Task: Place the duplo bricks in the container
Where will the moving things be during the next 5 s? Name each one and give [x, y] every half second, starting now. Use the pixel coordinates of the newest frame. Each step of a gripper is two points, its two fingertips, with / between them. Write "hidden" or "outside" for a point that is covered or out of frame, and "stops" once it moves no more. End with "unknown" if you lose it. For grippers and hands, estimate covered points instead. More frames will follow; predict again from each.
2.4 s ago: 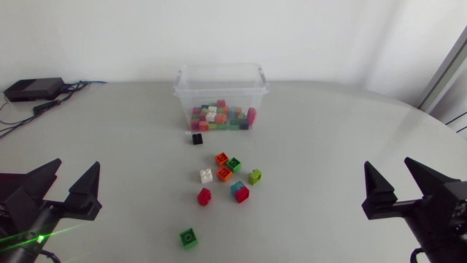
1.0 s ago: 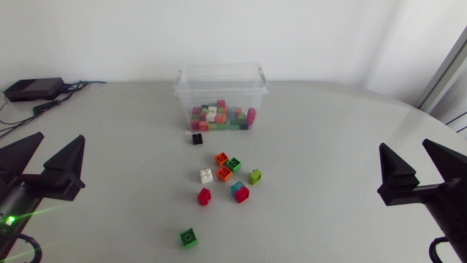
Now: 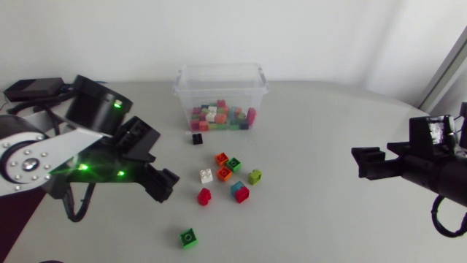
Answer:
green duplo brick: [188, 238] [188, 238] [188, 238] [190, 237] [188, 203] [186, 147] [185, 103] [188, 84] [196, 73] [204, 71] [210, 93]
lime green duplo brick: [255, 177] [255, 177] [255, 177] [255, 177] [255, 177] [255, 177] [255, 177] [255, 174] [258, 162] [263, 141] [263, 124]
robot's left gripper: [154, 163]/[179, 185] [173, 208]/[186, 239] [176, 227]/[186, 256] [186, 234]/[191, 248] [184, 205]/[190, 216] [180, 142]/[188, 151] [182, 105]/[190, 112] [185, 86]/[194, 92] [191, 74]/[200, 77] [199, 66]/[207, 69] [191, 58]/[213, 63]
robot's right gripper: [347, 154]/[384, 149] [332, 179]/[364, 165] [320, 184]/[345, 165] [296, 189]/[318, 169] [270, 180]/[290, 163] [253, 186]/[271, 171] [249, 183]/[264, 170] [251, 186]/[259, 179] [257, 169]/[264, 163] [262, 149]/[270, 144] [257, 120]/[265, 115]

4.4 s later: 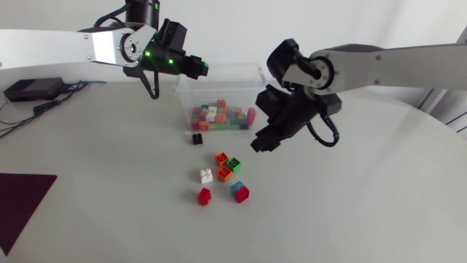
green duplo brick: [203, 67] [208, 88] [216, 112] [216, 112] [216, 112] [214, 114] stops
lime green duplo brick: [263, 145] [263, 124] hidden hidden hidden hidden [218, 106] stops
robot's left gripper: [198, 70]/[207, 73] [192, 55]/[212, 60] [174, 84]/[199, 92] [175, 125]/[198, 133] [186, 133]/[208, 140] [183, 140]/[205, 144] [189, 142]/[207, 144] [191, 142]/[203, 142] [193, 142]/[202, 142] [185, 121]/[195, 122] [199, 97]/[209, 100]
robot's right gripper: [261, 153]/[269, 147] [260, 132]/[268, 127] [249, 80]/[258, 76] [242, 75]/[250, 72] [237, 75]/[248, 72] [238, 74]/[263, 68] [251, 73]/[278, 66] [255, 73]/[282, 67] [259, 87]/[287, 80] [244, 135]/[269, 120] [235, 173]/[254, 156]

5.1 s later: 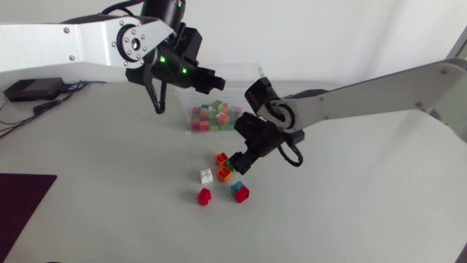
black duplo brick: hidden hidden hidden hidden hidden hidden [209, 88] [216, 106] [218, 111] stops
green duplo brick: [233, 164] hidden hidden hidden [234, 164] [234, 164] [238, 165] [250, 129] [251, 97] [246, 78] [239, 74]
robot's left gripper: [203, 87]/[213, 90] [206, 76]/[215, 79] [205, 75]/[214, 78] [205, 67]/[215, 70] [207, 73]/[215, 76] [210, 74]/[218, 76] [204, 71]/[214, 73] [185, 74]/[209, 79] [170, 111]/[193, 126] [176, 152]/[196, 172] [180, 176]/[199, 198]
robot's right gripper: [233, 172]/[252, 155] [229, 173]/[246, 157] [230, 167]/[247, 152] [229, 169]/[246, 154] [227, 169]/[241, 157] [232, 170]/[238, 164] [236, 174]/[242, 168] [247, 138]/[254, 133] [246, 93]/[254, 89] [240, 81]/[248, 78] [235, 74]/[243, 72]

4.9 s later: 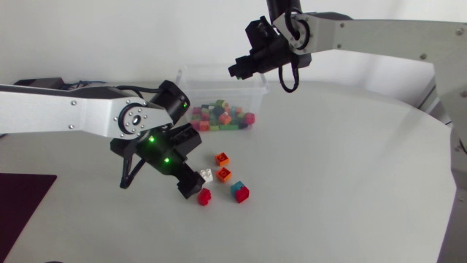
green duplo brick: [239, 74] hidden hidden [233, 118] [233, 118] [233, 118] hidden hidden hidden hidden hidden
red duplo brick: [204, 197] [204, 197] [204, 197] [204, 197] [202, 195] [200, 175] [198, 148] [197, 120] [196, 93] [197, 92] [198, 98]
red and blue duplo stack: [240, 192] [240, 192] [240, 192] [240, 192] [240, 192] [240, 192] [240, 192] [240, 191] [240, 191] [245, 177] [252, 161]
robot's left gripper: [181, 173]/[200, 195] [184, 183]/[203, 206] [188, 194]/[209, 214] [195, 192]/[214, 206] [198, 197]/[207, 203] [195, 177]/[203, 182] [187, 137]/[195, 141] [186, 104]/[195, 107] [190, 90]/[198, 93] [193, 76]/[201, 79] [193, 68]/[202, 70]
robot's right gripper: [235, 76]/[243, 73] [232, 72]/[239, 69] [231, 73]/[254, 66] [249, 83]/[277, 71] [258, 141]/[283, 124] [244, 187]/[265, 167] [233, 201]/[250, 183] [235, 198]/[253, 184] [235, 199]/[247, 189] [236, 197]/[243, 190] [244, 171]/[252, 165]

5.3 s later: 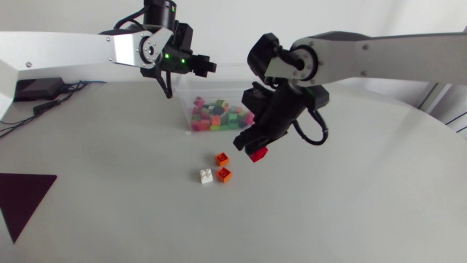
red and blue duplo stack: [255, 150] [249, 101] [242, 74] [239, 80] [237, 104] [236, 118] [236, 118] [236, 118] hidden hidden hidden
white duplo brick: [206, 175] [206, 175] [206, 175] [206, 175] [206, 175] [206, 175] [201, 177] [192, 168] [187, 138] [186, 109] [192, 83]
orange duplo brick: [224, 175] [224, 175] [224, 175] [224, 175] [224, 175] [224, 175] [224, 175] [224, 175] [224, 175] [227, 173] [235, 168]
robot's left gripper: [195, 67]/[209, 70] [170, 72]/[196, 83] [188, 134]/[201, 157] [193, 151]/[202, 175] [196, 163]/[202, 187] [203, 165]/[208, 188] [209, 174]/[211, 184] [197, 165]/[198, 174] [188, 133]/[191, 141] [191, 93]/[196, 100] [191, 71]/[198, 75]
robot's right gripper: [248, 157]/[257, 152] [244, 88]/[254, 86] [234, 74]/[243, 72] [230, 74]/[239, 72] [229, 69]/[245, 65] [235, 76]/[260, 68] [229, 144]/[251, 130] [223, 178]/[241, 163] [216, 183]/[232, 168] [218, 182]/[228, 172] [227, 183]/[233, 177]

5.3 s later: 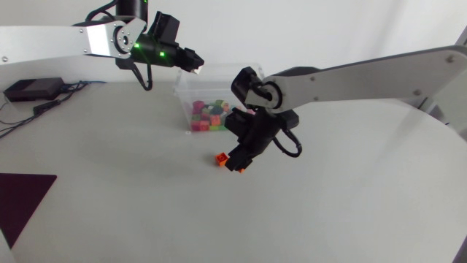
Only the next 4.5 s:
white duplo brick: [196, 68] [212, 105] [193, 113] hidden hidden hidden hidden hidden [193, 113] [192, 109]
orange duplo brick: [239, 166] [251, 154] [258, 106] [254, 86] [249, 80] [244, 74] [237, 73] [222, 94] [207, 115] [198, 117]
orange duplo brick: [222, 159] [222, 159] [222, 159] [221, 159] [216, 157] [212, 155] [207, 147] [202, 113] [196, 79] [210, 66]
robot's left gripper: [197, 62]/[204, 65] [200, 55]/[219, 61] [195, 99]/[213, 117] [211, 147]/[223, 166] [215, 153]/[225, 169] [218, 161]/[222, 168] [199, 149]/[203, 156] [196, 135]/[201, 143] [192, 84]/[199, 90] [206, 70]/[214, 74]
robot's right gripper: [236, 172]/[242, 166] [247, 162]/[254, 156] [252, 109]/[259, 105] [249, 89]/[257, 85] [244, 74]/[252, 71] [239, 63]/[247, 61] [230, 74]/[238, 72] [223, 66]/[231, 63] [224, 74]/[247, 65] [262, 67]/[290, 58]

